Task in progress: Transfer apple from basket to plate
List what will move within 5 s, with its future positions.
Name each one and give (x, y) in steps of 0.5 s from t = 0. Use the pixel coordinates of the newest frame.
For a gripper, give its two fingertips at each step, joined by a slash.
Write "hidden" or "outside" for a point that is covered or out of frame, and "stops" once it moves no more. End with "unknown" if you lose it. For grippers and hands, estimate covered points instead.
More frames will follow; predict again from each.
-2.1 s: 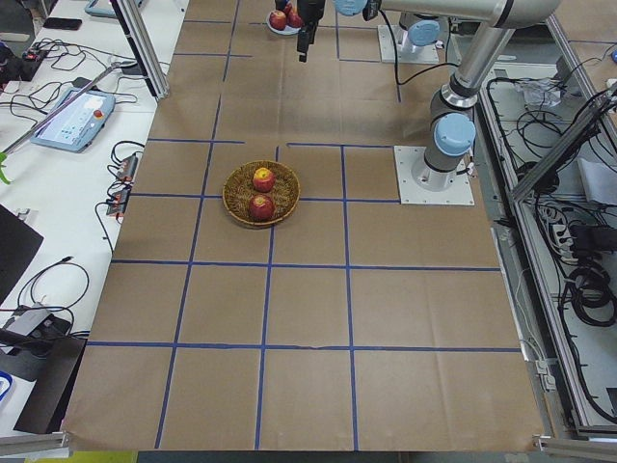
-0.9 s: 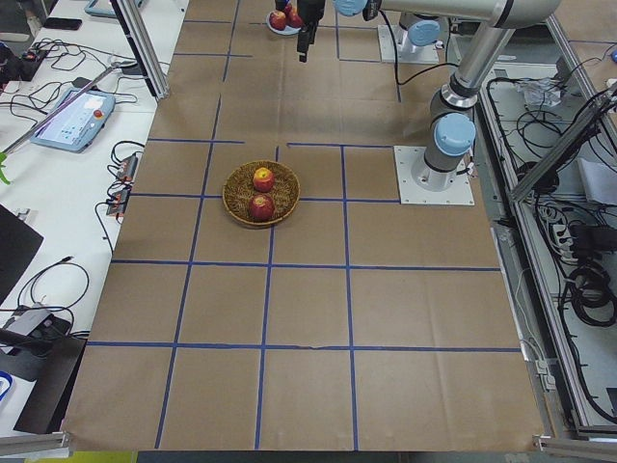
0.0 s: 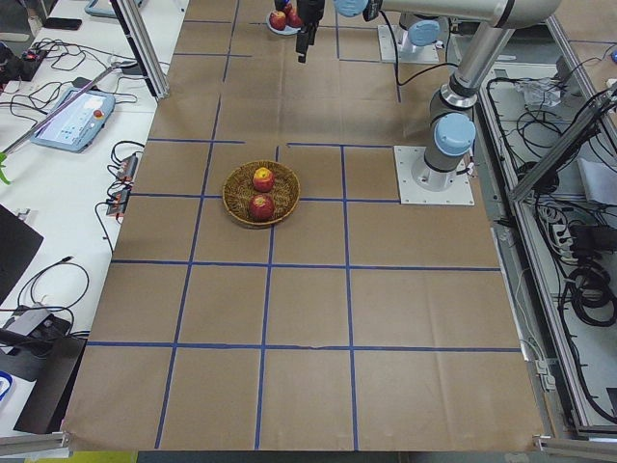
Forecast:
red-yellow apple: (263, 179) (263, 179) (263, 179) (263, 179) (263, 179) (264, 179) (265, 151) (266, 120) (270, 96) (275, 87) (277, 88)
robot's left gripper: (302, 64)/(310, 47) (293, 101)/(302, 83) (287, 152)/(293, 132) (263, 173)/(271, 153) (257, 182)/(265, 162) (260, 187)/(268, 167) (260, 183)/(265, 170) (259, 138)/(263, 128) (270, 99)/(271, 90) (274, 95)/(275, 87) (276, 95)/(277, 87)

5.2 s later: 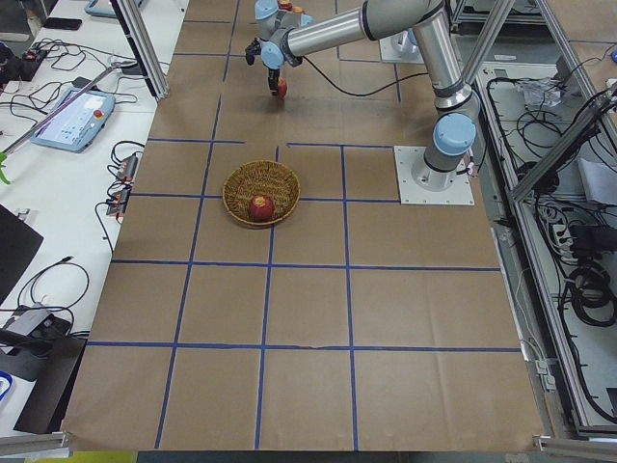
red-yellow apple: (279, 89) (278, 89) (278, 90) (278, 90) (278, 90) (278, 90) (278, 90) (278, 90) (279, 90) (276, 73) (273, 53)
robot's left gripper: (276, 95)/(277, 86) (271, 89)/(273, 74) (266, 67)/(271, 51) (294, 48)/(301, 30) (318, 59)/(323, 41) (319, 64)/(323, 45) stops
robot's right gripper: outside outside outside outside outside (291, 6)/outside (277, 42)/(281, 28) (268, 84)/(272, 70) (274, 98)/(278, 83) (279, 100)/(283, 86) (274, 89)/(277, 81)

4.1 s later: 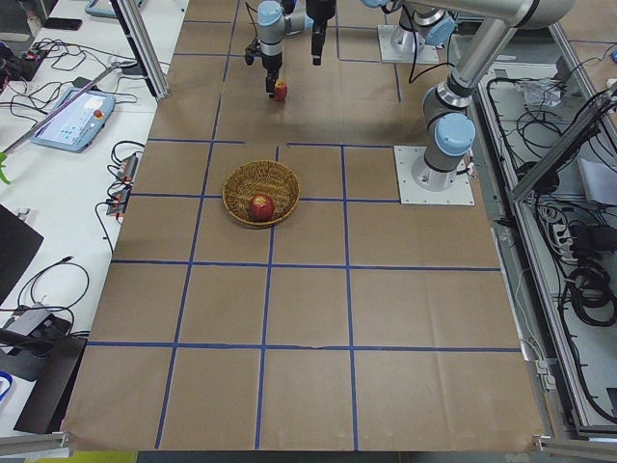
red-yellow apple: (279, 90) (275, 69) (272, 48) (269, 31) hidden hidden hidden hidden (283, 6) stops
robot's right gripper: (276, 99)/(279, 84) (279, 100)/(282, 87) (272, 82)/(275, 74) (269, 33)/(271, 25) outside outside (287, 5)/outside (286, 9)/(285, 2) (283, 3)/outside outside outside

